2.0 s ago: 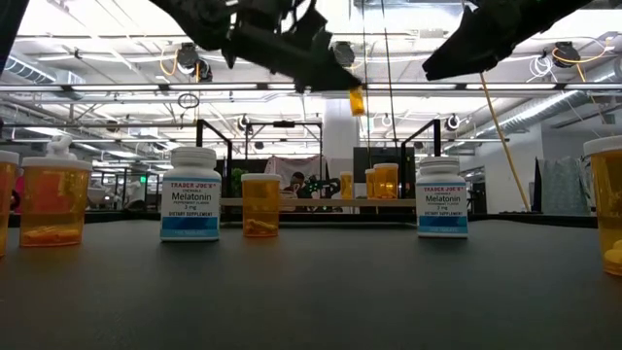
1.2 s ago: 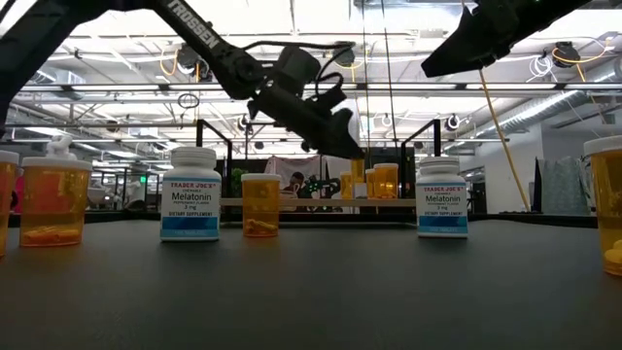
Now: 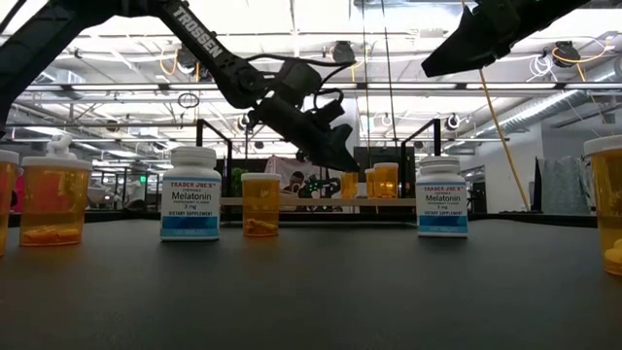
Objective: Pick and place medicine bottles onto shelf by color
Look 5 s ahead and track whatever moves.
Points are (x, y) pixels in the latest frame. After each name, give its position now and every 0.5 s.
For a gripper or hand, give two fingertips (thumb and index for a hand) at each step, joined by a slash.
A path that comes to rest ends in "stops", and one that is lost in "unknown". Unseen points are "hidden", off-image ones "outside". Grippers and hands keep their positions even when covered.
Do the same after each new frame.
white melatonin bottle: (441, 197) (441, 197) (441, 197) (441, 197) (441, 197) (441, 197) (441, 197) (441, 197) (441, 197) (441, 197) (429, 184)
left gripper: (359, 169)/(352, 170) (359, 167)/(349, 168) (355, 151)/(344, 153) (324, 98)/(316, 106) (305, 56)/(300, 68) (312, 33)/(310, 51) (314, 25)/(313, 45) (316, 21)/(314, 43) (322, 13)/(319, 35) (322, 10)/(319, 32) (336, 29)/(332, 47)
right gripper: (422, 65)/(426, 76) (422, 65)/(426, 76) (422, 65)/(426, 76) (422, 61)/(425, 76) (423, 69)/(424, 87) (426, 100)/(423, 117) (440, 139)/(441, 140) (452, 166)/(451, 154) (447, 197)/(449, 179) (446, 197)/(447, 184) (433, 183)/(435, 174)

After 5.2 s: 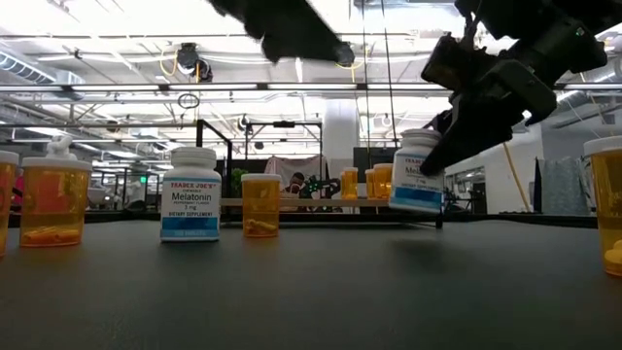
white melatonin bottle: (419, 172) (414, 167) (407, 158) (398, 148) (397, 131) (400, 84) (409, 43) (409, 43) (409, 47) (412, 53) (415, 57)
left gripper: (348, 47)/(342, 61) (387, 132)/(371, 144) (400, 147)/(381, 154) (401, 151)/(383, 157) (400, 133)/(381, 140) (403, 84)/(383, 98) (413, 39)/(392, 61) stops
right gripper: (423, 171)/(425, 163) (421, 169)/(422, 161) (413, 159)/(414, 155) (404, 149)/(406, 146) (405, 138)/(406, 135) (404, 102)/(404, 104) (400, 63)/(401, 74) (398, 66)/(399, 77) (396, 72)/(398, 81) (401, 76)/(402, 85) (404, 80)/(405, 87)

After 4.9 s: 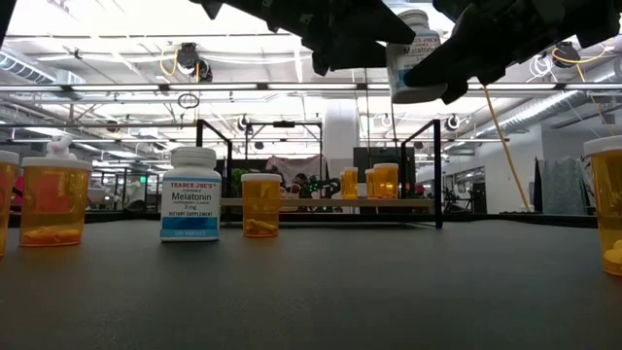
white melatonin bottle: (415, 57) (415, 57) (414, 58) (413, 62) (360, 19) (324, 82) (321, 101) (319, 121) (317, 140) (324, 166) (319, 172)
left gripper: (415, 38)/(394, 64) (413, 44)/(396, 64) (413, 45)/(399, 60) (411, 49)/(398, 64) (356, 5)/(347, 17) (322, 76)/(316, 79) (319, 96)/(314, 98) (317, 116)/(312, 118) (315, 137)/(310, 138) (322, 161)/(318, 161) (318, 167)/(313, 167)
right gripper: (404, 80)/(405, 87) (404, 80)/(405, 87) (402, 81)/(403, 88) (405, 63)/(402, 89) (438, 65)/(427, 95) (441, 73)/(428, 87) (435, 76)/(429, 84) (429, 78)/(429, 81) stops
human hand: outside outside outside outside outside outside outside outside outside (99, 27)/(231, 17) (82, 46)/(211, 36)

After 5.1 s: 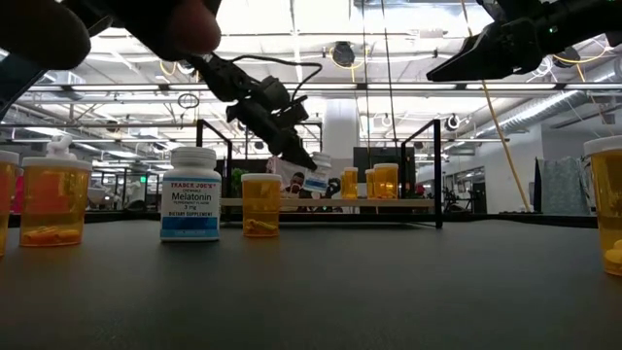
left gripper: (317, 168)/(312, 168) (316, 176)/(312, 176) (315, 179)/(310, 178) (314, 177)/(309, 176) (314, 166)/(309, 166) (303, 108)/(300, 113) (281, 90)/(282, 95) (256, 90)/(261, 93) (224, 112)/(231, 113) (192, 134)/(200, 134) (186, 160)/(195, 157)
human hand: (78, 51)/(206, 41) (75, 93)/(202, 94) (66, 90)/(199, 94) (64, 65)/(196, 72) (72, 8)/(197, 15) outside outside outside outside outside outside

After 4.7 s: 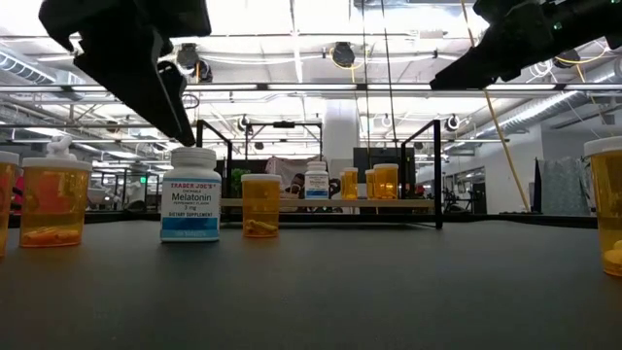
white melatonin bottle: (191, 194) (191, 194) (192, 195) (194, 195) (195, 195) (227, 138) (258, 80) (280, 48) (304, 65) (319, 110) (318, 139)
left gripper: (186, 146)/(194, 145) (186, 170)/(195, 165) (187, 189)/(196, 182) (191, 188)/(199, 182) (195, 188)/(201, 182) (227, 130)/(231, 127) (258, 72)/(261, 73) (280, 40)/(282, 42) (305, 58)/(303, 60) (320, 104)/(317, 105) (319, 135)/(316, 135)

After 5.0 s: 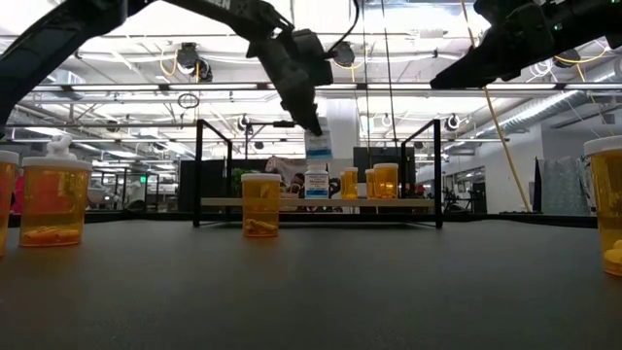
white melatonin bottle: (318, 139) (321, 156) (322, 167) (320, 173) (319, 178) stops
left gripper: (319, 135)/(316, 135) (323, 151)/(319, 151) (324, 161)/(320, 161) (323, 168)/(319, 167) (323, 173)/(319, 172) (323, 170)/(317, 169) (309, 121)/(316, 117) (287, 108)/(293, 104) (265, 95)/(270, 91) (273, 123)/(279, 120) (254, 156)/(259, 151)
right gripper: (436, 77)/(431, 86) (436, 77)/(431, 86) (436, 78)/(431, 87) (436, 78)/(431, 87) (436, 79)/(431, 87) (436, 79)/(431, 87) (437, 79)/(431, 88) (437, 78)/(431, 88) (437, 78)/(431, 88) (432, 64)/(428, 79) (425, 55)/(417, 74)

